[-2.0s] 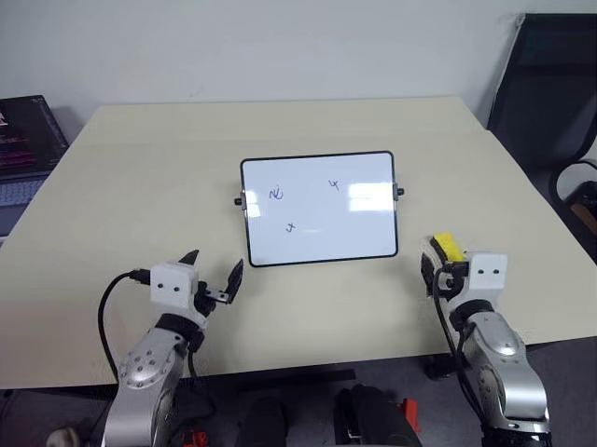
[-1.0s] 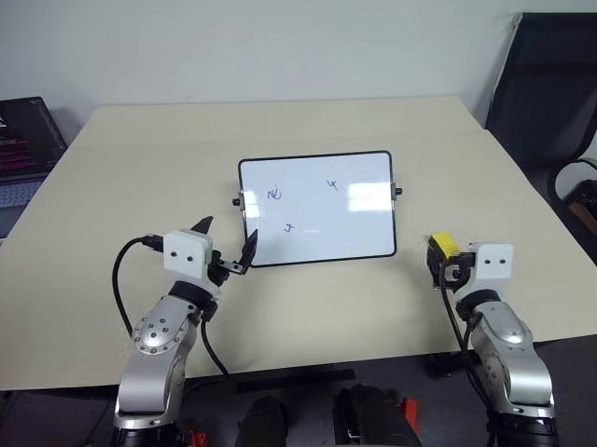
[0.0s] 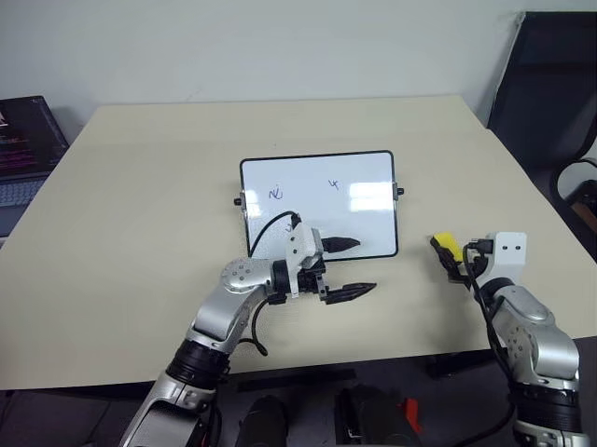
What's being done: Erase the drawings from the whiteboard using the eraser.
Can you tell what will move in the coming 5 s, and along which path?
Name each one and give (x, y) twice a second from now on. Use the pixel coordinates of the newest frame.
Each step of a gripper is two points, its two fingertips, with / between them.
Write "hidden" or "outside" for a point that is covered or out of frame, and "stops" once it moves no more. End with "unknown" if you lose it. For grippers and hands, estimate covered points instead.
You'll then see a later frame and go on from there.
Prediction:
yellow and black eraser: (447, 250) (447, 250) (447, 250) (447, 250) (448, 248) (430, 226) (397, 206) (362, 195) (332, 187) (337, 188) (344, 193)
left gripper: (361, 243)/(377, 284) (360, 243)/(375, 286) (356, 243)/(372, 285) (356, 242)/(372, 283) (355, 240)/(372, 281) (329, 227)/(352, 260) (301, 219)/(329, 246) (294, 216)/(322, 243) (288, 214)/(317, 239) stops
right gripper: (435, 241)/(479, 235) (434, 243)/(476, 235) (426, 244)/(467, 236) (430, 242)/(461, 237) (433, 239)/(456, 235) (415, 217)/(438, 215) (383, 199)/(406, 199) (348, 191)/(370, 188) (319, 187)/(339, 181) (324, 189)/(344, 182) (331, 193)/(352, 187)

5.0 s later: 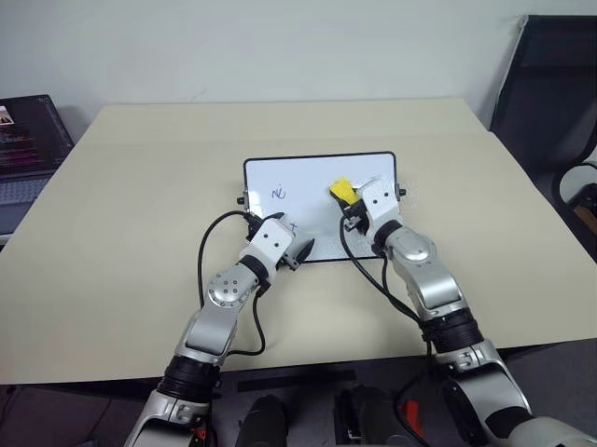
yellow and black eraser: (344, 193) (354, 198) (353, 183) (354, 214) (371, 217) (360, 209) (311, 179) (294, 190) (280, 191) (289, 203) (302, 203)
left gripper: (285, 212)/(314, 238) (286, 211)/(317, 237) (288, 206)/(318, 232) (286, 210)/(316, 235) (275, 218)/(307, 240) (245, 232)/(283, 246) (240, 218)/(279, 234) (240, 216)/(280, 231) (242, 214)/(281, 230) (242, 216)/(280, 232) (249, 214)/(287, 229)
right gripper: (331, 193)/(352, 187) (341, 199)/(362, 192) (340, 184)/(360, 178) (340, 214)/(360, 208) (354, 213)/(376, 208) (343, 205)/(365, 201) (295, 178)/(316, 170) (282, 192)/(301, 182) (270, 194)/(287, 183) (279, 207)/(297, 196) (292, 206)/(309, 195)

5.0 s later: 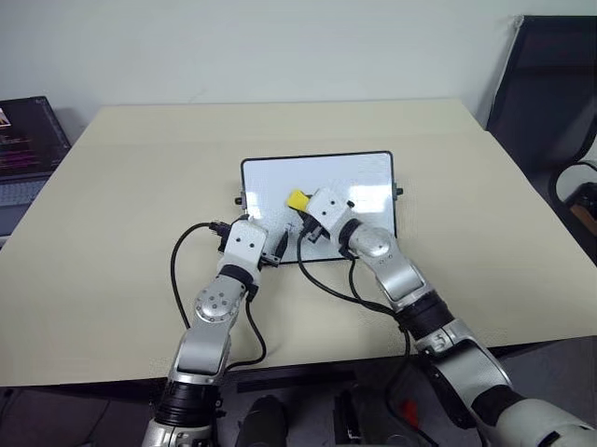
yellow and black eraser: (302, 203) (303, 195) (334, 199) (322, 200) (293, 210) (288, 213) (295, 215) (294, 215) (313, 219) (333, 224) (374, 220)
left gripper: (249, 214)/(287, 229) (252, 217)/(290, 233) (255, 235)/(292, 252) (252, 238)/(289, 256) (247, 235)/(285, 255) (248, 232)/(285, 252) (251, 230)/(287, 250) (255, 229)/(290, 250) (256, 232)/(291, 252) (257, 234)/(293, 255) (277, 238)/(309, 262)
right gripper: (292, 206)/(309, 195) (292, 199)/(310, 188) (320, 200)/(339, 190) (308, 201)/(327, 191) (283, 214)/(299, 201) (279, 217)/(295, 204) (285, 219)/(302, 206) (284, 219)/(300, 206) (302, 222)/(319, 209) (321, 226)/(337, 213) (359, 220)/(379, 211)

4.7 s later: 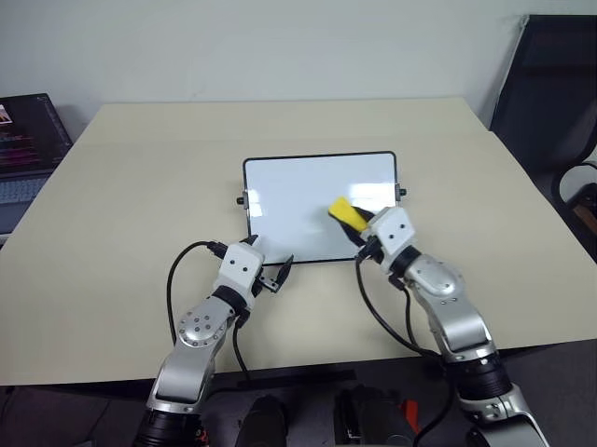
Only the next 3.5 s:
yellow and black eraser: (348, 215) (392, 224) (436, 232) (460, 243) (451, 247) (445, 250) stops
left gripper: (257, 235)/(294, 254) (290, 240)/(320, 268) (323, 246)/(346, 281) (342, 249)/(361, 289) (341, 248)/(360, 288) (315, 237)/(339, 272) (246, 234)/(281, 255) (197, 254)/(239, 265)
right gripper: (332, 216)/(353, 206) (377, 222)/(397, 215) (421, 229)/(442, 224) (445, 237)/(468, 233) (434, 242)/(465, 233) (435, 237)/(474, 229) (441, 243)/(487, 240) (437, 270)/(484, 269)

